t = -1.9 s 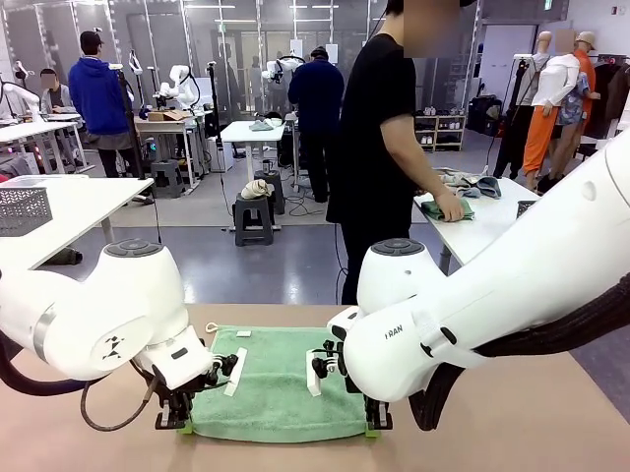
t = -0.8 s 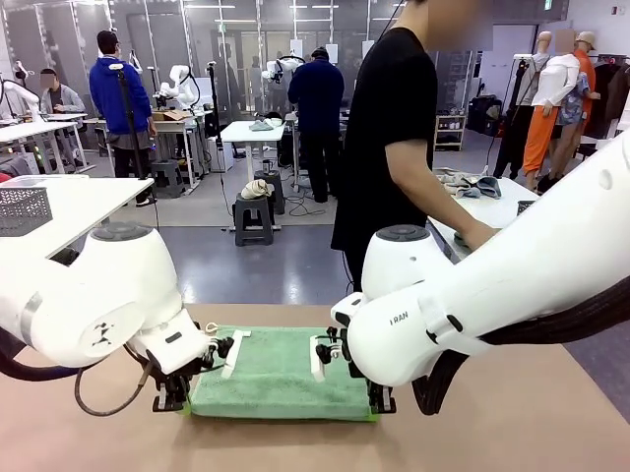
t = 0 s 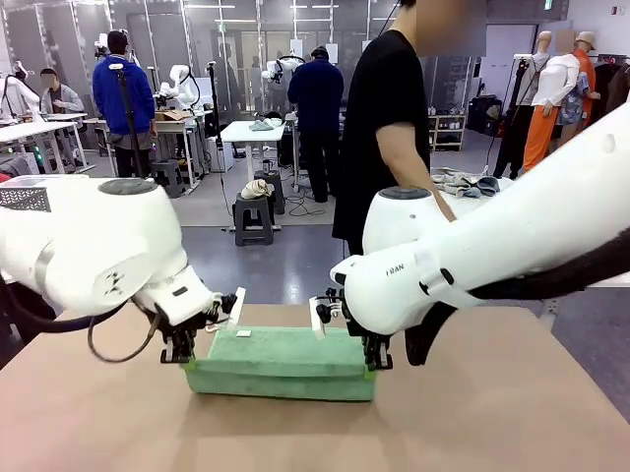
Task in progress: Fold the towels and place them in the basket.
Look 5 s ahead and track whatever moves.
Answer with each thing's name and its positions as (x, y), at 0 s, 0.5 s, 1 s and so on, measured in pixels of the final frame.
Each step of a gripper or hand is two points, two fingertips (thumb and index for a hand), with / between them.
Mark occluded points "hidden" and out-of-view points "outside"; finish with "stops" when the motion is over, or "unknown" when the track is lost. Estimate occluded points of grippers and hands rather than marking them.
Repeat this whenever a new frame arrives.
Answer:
green towel with loop: (283, 364) (285, 359) (286, 355) stops
light grey towel: (458, 181) hidden hidden hidden hidden hidden hidden (465, 154) hidden hidden hidden
hand on the left: (466, 231)/(467, 243) outside (418, 260)/(425, 269) (418, 274)/(423, 283) (419, 276)/(423, 285) (422, 249)/(420, 260) outside (453, 177)/(457, 184) (459, 150)/(464, 157) outside outside
hand on the right: outside outside outside outside outside (427, 167)/(434, 166) (438, 162)/(447, 161) (455, 128)/(465, 124) (446, 136)/(455, 139) outside outside
robot's left gripper: (189, 370)/(190, 368) (210, 334)/(211, 333) (225, 321)/(225, 320) (225, 320)/(225, 320) (225, 326)/(225, 326) (219, 327)/(219, 326) (219, 334)/(218, 323) (219, 331)/(216, 312) (201, 315)/(200, 294) (143, 305)/(152, 281) (157, 315)/(173, 291)
robot's right gripper: (370, 374)/(371, 377) (360, 342)/(360, 344) (353, 327)/(353, 329) (352, 324)/(353, 326) (358, 331)/(358, 333) (364, 333)/(364, 334) (363, 326)/(362, 338) (359, 311)/(358, 334) (378, 303)/(375, 327) (419, 316)/(401, 333) (414, 326)/(392, 339)

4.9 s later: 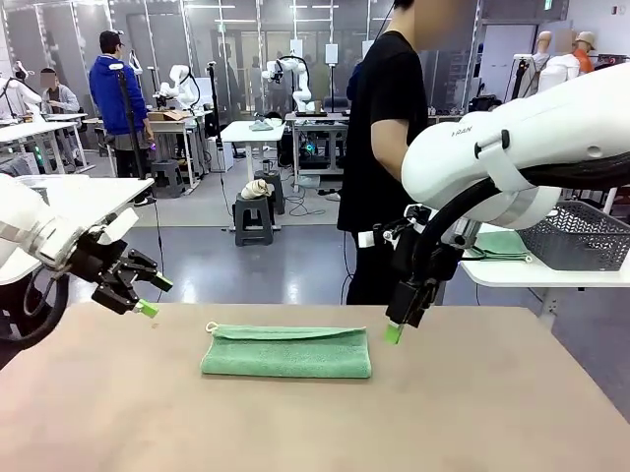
hand on the left: outside outside (483, 115)/(494, 112) outside outside outside outside outside (482, 198)/(483, 207) (473, 201)/(474, 212) (454, 209)/(453, 221)
robot's right gripper: (413, 326)/(390, 339) (414, 329)/(391, 341) (393, 343)/(351, 338) (375, 348)/(332, 335) (380, 338)/(339, 323) (381, 336)/(341, 321) (382, 337)/(342, 324) (382, 341)/(341, 332) (381, 348)/(341, 340) (378, 351)/(338, 346) (375, 354)/(336, 348)

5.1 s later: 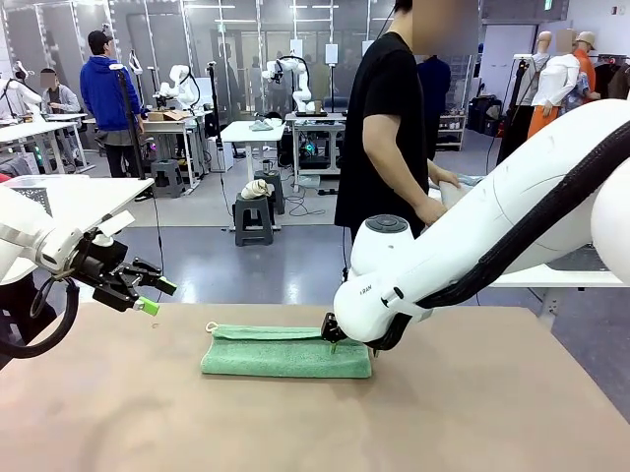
green towel with loop: (287, 351) (287, 351) (288, 351) (288, 351) (302, 349) (315, 346) (306, 346) (297, 345) (285, 343) (279, 345) (279, 346)
hand on the left: (450, 211)/(448, 223) (454, 209)/(452, 221) (452, 210)/(450, 222) (451, 210)/(449, 222) (461, 209)/(460, 221) (472, 206)/(471, 217) outside outside outside outside outside
hand on the right: (448, 182)/(461, 187) (457, 168)/(469, 172) (469, 184)/(479, 184) (458, 197)/(469, 198) (461, 200)/(471, 201) outside outside outside outside outside outside
robot's right gripper: (375, 354)/(335, 349) (367, 356)/(344, 352) (360, 353)/(356, 352) (357, 351)/(354, 351) (371, 346)/(369, 346) (380, 331)/(378, 331) (362, 301)/(359, 300) (310, 309)/(308, 309) (272, 316)/(270, 316) (257, 327)/(255, 327) (259, 329)/(247, 327)

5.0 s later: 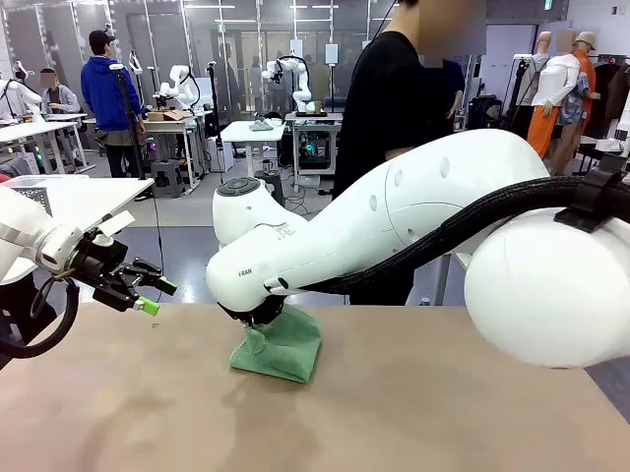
hand on the right: outside outside outside outside outside outside outside outside outside (434, 166)/(443, 167) (454, 163)/(466, 159)
robot's right gripper: (259, 329)/(247, 327) (265, 323)/(234, 314) (307, 322)/(270, 314) (350, 339)/(313, 327) (352, 337)/(316, 322) (352, 338)/(316, 323) (352, 338)/(316, 323) (352, 339)/(316, 323) (343, 339)/(308, 323) (332, 349)/(298, 334) (328, 347)/(294, 334)

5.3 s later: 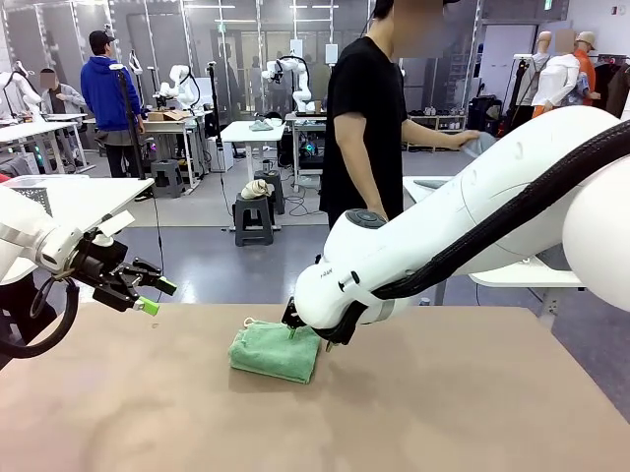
green towel with loop: (277, 350) (277, 350) (276, 350) (275, 350) (291, 350) (319, 350) (378, 348) (437, 346) (484, 344) stops
light blue towel: (482, 157) (438, 168) (381, 194) (336, 222) (331, 237) (345, 248) (334, 253) (322, 258) (306, 268) (292, 290) (300, 308)
hand on the left: (389, 224)/(385, 235) (341, 225)/(336, 235) (303, 222)/(301, 233) (309, 204)/(309, 219) (332, 197)/(331, 213) (349, 202)/(346, 214) (328, 210)/(322, 222) (307, 219)/(298, 230) (283, 230)/(274, 240) (260, 249)/(258, 258) (263, 265)/(261, 274)
hand on the right: (466, 144)/(479, 136) (430, 143)/(444, 138) (385, 161)/(394, 165) (342, 186)/(352, 197) (337, 195)/(347, 208) (351, 195)/(358, 211) (350, 207)/(357, 219) (349, 219)/(355, 228) (343, 233)/(350, 238) (329, 249)/(335, 255) (340, 269)/(345, 275)
robot's right gripper: (327, 348)/(293, 334) (322, 348)/(299, 339) (311, 347)/(307, 345) (309, 346)/(307, 345) (309, 346)/(308, 345) (351, 346)/(349, 346) (456, 344)/(454, 345) (508, 339)/(506, 340) (522, 336)/(508, 338) (533, 322)/(506, 326) (565, 284)/(530, 287)

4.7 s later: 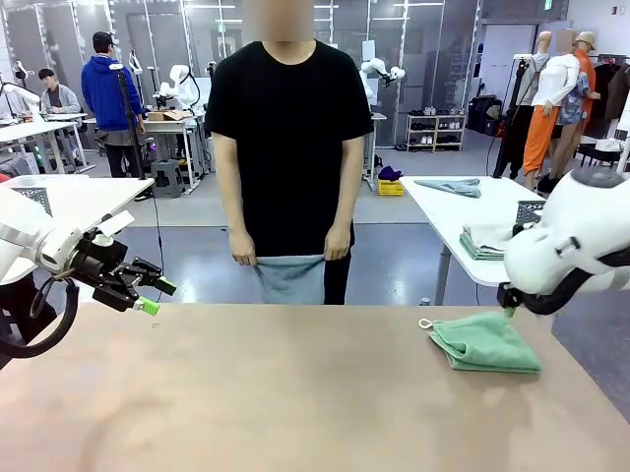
light blue towel: (290, 297) (306, 316) (306, 323) (302, 328) (300, 323) (301, 315) (299, 232) (285, 417) (283, 406) (281, 395) (280, 386)
hand on the left: (255, 257)/(253, 265) (268, 271)/(266, 280) (266, 278)/(264, 287) (259, 281)/(257, 291) (253, 271)/(251, 281) (251, 254)/(248, 264) (200, 100)/(185, 117) (224, 354)/(210, 360) (224, 337)/(220, 344) (224, 321)/(231, 329) (224, 308)/(239, 317)
hand on the right: (326, 255)/(331, 261) (349, 279)/(354, 285) (352, 285)/(356, 292) (348, 287)/(352, 294) (345, 279)/(352, 287) (345, 267)/(355, 275) (409, 110)/(425, 123) (366, 363)/(378, 355) (368, 341)/(379, 341) (370, 320)/(380, 326) (372, 303)/(381, 315)
robot's right gripper: (545, 304)/(515, 308) (570, 286)/(532, 284) (584, 290)/(544, 284) stops

